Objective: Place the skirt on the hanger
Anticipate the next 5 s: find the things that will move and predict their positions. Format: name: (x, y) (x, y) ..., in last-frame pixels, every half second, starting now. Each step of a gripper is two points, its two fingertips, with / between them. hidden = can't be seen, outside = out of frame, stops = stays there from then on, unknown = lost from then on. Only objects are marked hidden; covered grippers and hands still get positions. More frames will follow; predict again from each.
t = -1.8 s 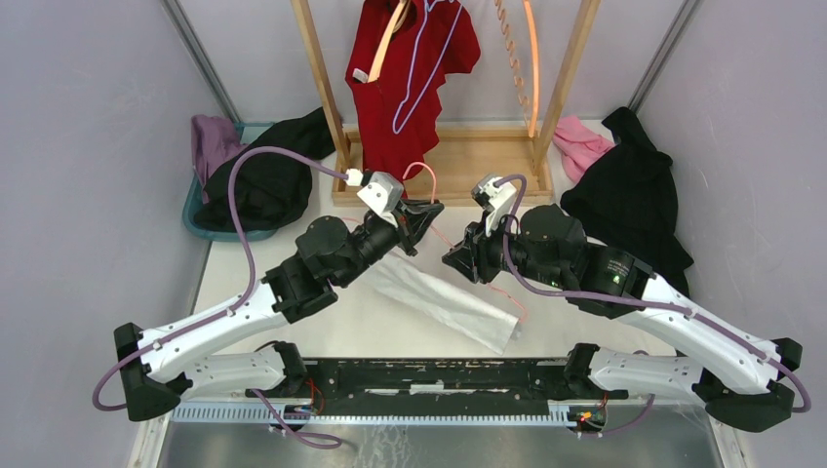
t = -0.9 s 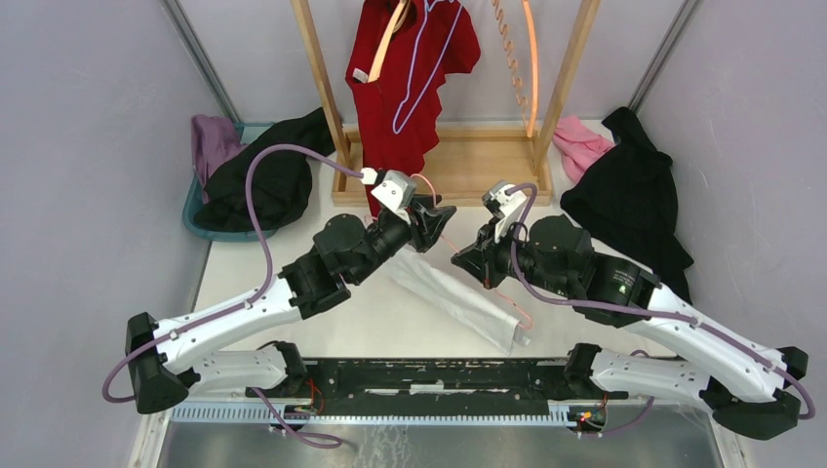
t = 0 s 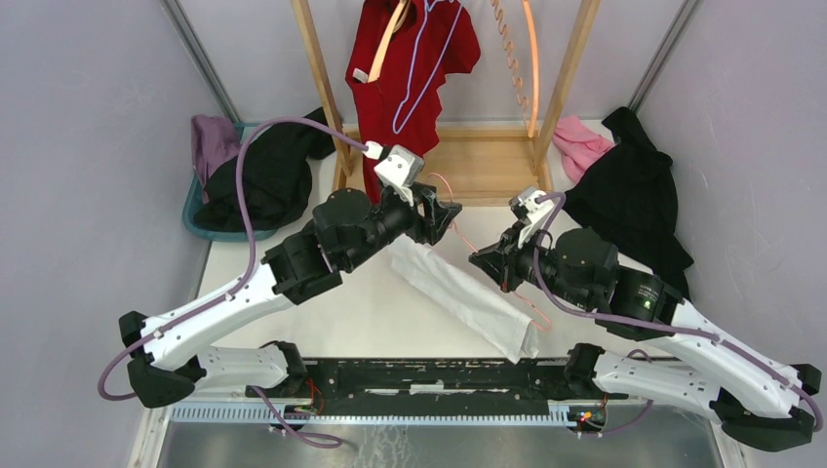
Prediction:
white cloth: (465, 300) (496, 283) (502, 248) (500, 210) (488, 169) (485, 135) (495, 116) (488, 107) (480, 103) (473, 102) (472, 106)
pink wire hanger: (463, 256) (500, 250) (509, 212) (508, 169) (497, 127) (496, 87) (500, 68) (497, 59) (491, 52) (481, 52) (480, 53)
robot's left gripper: (436, 188)/(460, 204) (368, 190)/(403, 202) (339, 215)/(382, 220) (353, 240)/(394, 246) (355, 240)/(394, 246) (356, 243)/(396, 249) (360, 242)/(398, 248) stops
robot's right gripper: (471, 254)/(471, 254) (501, 246)/(501, 246) (516, 209)/(516, 209) (519, 157)/(519, 157) (500, 117)/(500, 117) (507, 66)/(507, 66) (504, 48)/(504, 48) (505, 39)/(505, 39) (491, 44)/(491, 44) (479, 52)/(479, 52) (480, 68)/(492, 67)

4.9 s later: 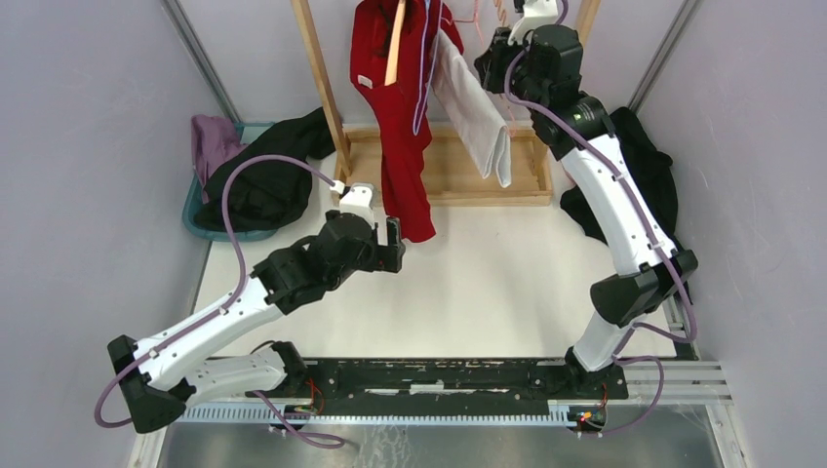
white cloth: (473, 109) (465, 91) (461, 103) (459, 96) (461, 97) (462, 102) (460, 105) (459, 99) stops
pink wire hanger: (481, 54) (474, 47) (471, 52) (466, 52) (462, 55) (459, 57) stops
black skirt: (265, 176) (265, 176) (265, 176) (265, 176) (265, 176) (271, 184) (283, 199) (321, 226) (373, 260) (384, 265) (392, 268)
robot's left gripper: (364, 241)/(402, 246) (322, 225)/(360, 219) (282, 214)/(315, 197) (273, 209)/(296, 191) (279, 197)/(279, 197) (274, 169)/(274, 169) (286, 155)/(286, 155) (368, 203)/(368, 203) (471, 270)/(472, 270) (475, 271)/(499, 278) (402, 315)/(426, 322)
robot's right gripper: (479, 60)/(486, 59) (532, 118)/(555, 116) (530, 207)/(549, 205) (529, 228)/(546, 226) (527, 239)/(543, 237) (522, 243)/(538, 240) (519, 247)/(534, 244) (510, 254)/(523, 250) (514, 259)/(527, 257) (513, 274)/(527, 272) (509, 258)/(524, 256)

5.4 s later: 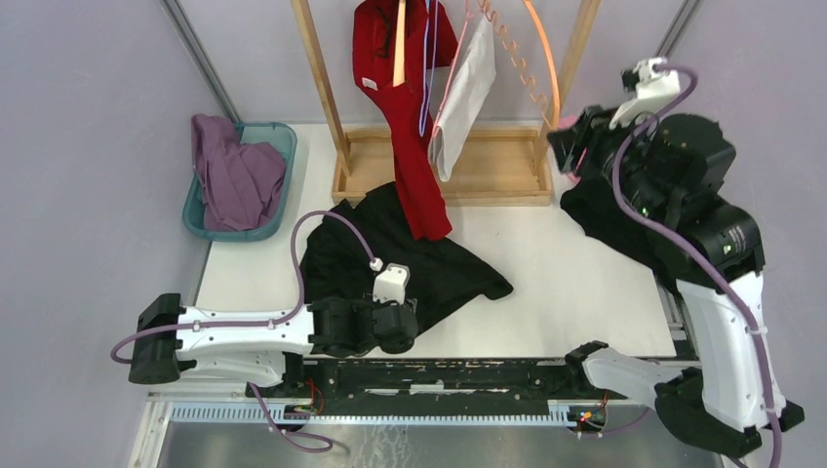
orange wavy hanger: (525, 39) (535, 29) (530, 31) (524, 34) (520, 36) (521, 36) (539, 46) (546, 129) (548, 235) (544, 307) (542, 319)
robot's left gripper: (388, 324)/(411, 330) (372, 311)/(397, 315) (366, 309)/(391, 314) (364, 309)/(389, 314) (362, 310)/(386, 313) (361, 309)/(386, 313) (360, 308)/(384, 311) (360, 308)/(384, 311) (365, 324)/(390, 329) (379, 344)/(403, 352) (381, 334)/(406, 341)
robot's right gripper: (550, 131)/(573, 128) (531, 66)/(553, 65) (539, 38)/(561, 36) (540, 14)/(566, 10) (517, 37)/(537, 34) (521, 36)/(524, 35) (539, 32)/(542, 31) (572, 85)/(576, 85) (558, 234)/(560, 234) (552, 311)/(554, 309) (548, 322)/(550, 321)

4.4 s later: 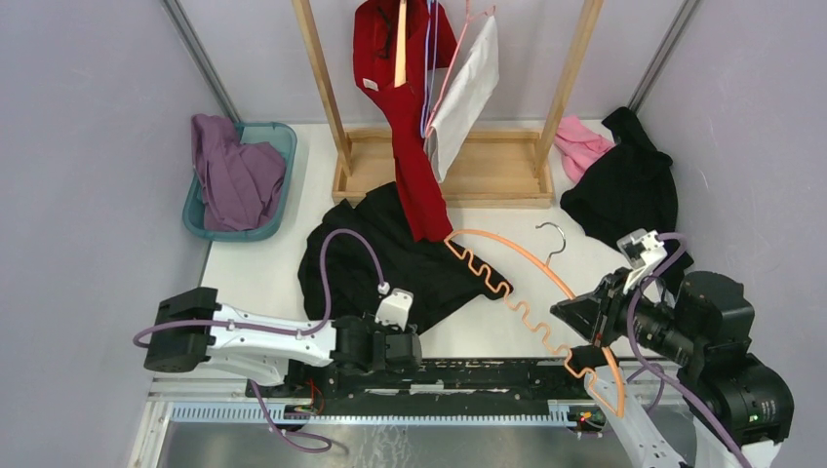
orange wavy hanger: (544, 305) (542, 317) (540, 328) (539, 330) (537, 331) (533, 335) (529, 339) (528, 334) stops
robot's left gripper: (377, 343)/(402, 352) (379, 335)/(404, 342) (377, 330)/(397, 335) (373, 331)/(397, 338) (386, 327)/(389, 328) (392, 302)/(396, 302) (403, 277)/(406, 277) (389, 299)/(400, 303) (377, 337)/(404, 350) (370, 336)/(401, 352) (375, 333)/(398, 344)
robot's right gripper: (554, 303)/(556, 302) (548, 321)/(550, 320) (546, 324)/(548, 323) (545, 325)/(547, 324) (544, 326)/(545, 325) (538, 332)/(539, 331) (531, 334)/(533, 333) (530, 328)/(531, 327) stops

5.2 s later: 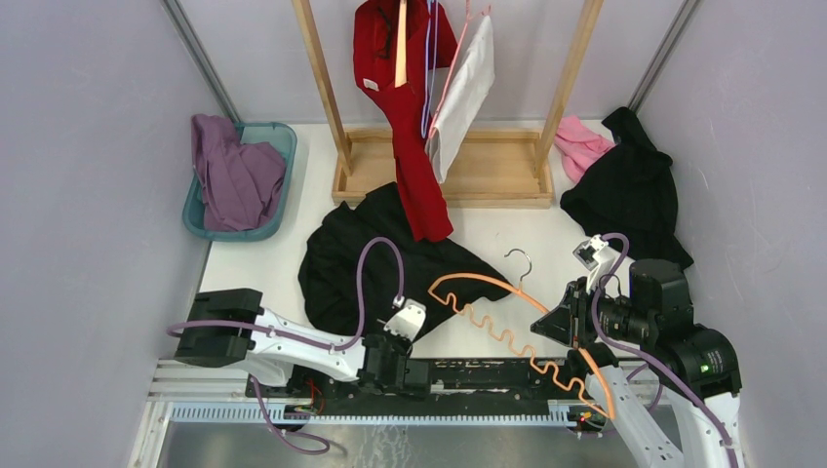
orange wavy hanger: (527, 331) (529, 332) (527, 335) (518, 326) (507, 304) (492, 297) (474, 286) (466, 279) (467, 276) (465, 274) (457, 272)
robot's left gripper: (381, 336)/(393, 342) (389, 313)/(389, 313) (400, 295)/(400, 295) (408, 288)/(408, 288) (421, 272)/(421, 272) (428, 258)/(428, 258) (441, 252)/(441, 252) (436, 254)/(436, 254) (434, 253)/(434, 253) (444, 248)/(444, 248) (437, 243)/(437, 243)
robot's right gripper: (532, 324)/(534, 323) (532, 326)/(534, 325) (529, 331)/(530, 330) (523, 321)/(524, 320) (509, 298)/(511, 298) (495, 293)/(496, 291) (470, 283)/(472, 281) (475, 273)/(477, 271) (484, 265)/(486, 262) (463, 271)/(465, 269) (458, 272)/(460, 269)

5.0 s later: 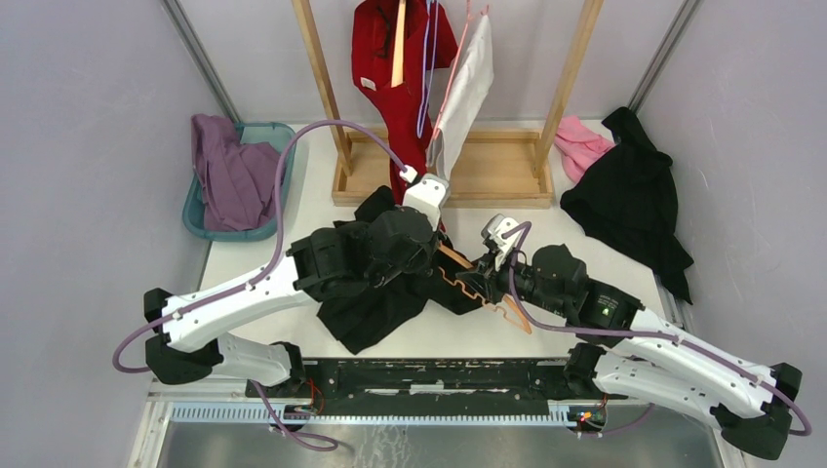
black skirt: (392, 273) (383, 268) (381, 266) (383, 267) (379, 269) (371, 268) (363, 268) stops
orange wavy hanger: (456, 271) (451, 271) (448, 271) (449, 275) (440, 282) (411, 280) (398, 279) stops
robot's left gripper: (435, 242)/(437, 243) (426, 234)/(444, 244) (429, 234)/(447, 244) (436, 238)/(441, 241) (425, 246)/(429, 248) (400, 252)/(403, 254) (384, 252)/(387, 253) stops
robot's right gripper: (457, 272)/(459, 269) (452, 270)/(454, 268) (448, 270)/(450, 267) (450, 274)/(452, 272) (443, 282)/(444, 280) (438, 281)/(445, 270) (459, 283)/(470, 274) (462, 305)/(472, 301) (453, 288)/(463, 284) (452, 288)/(462, 285) (448, 274)/(458, 271)

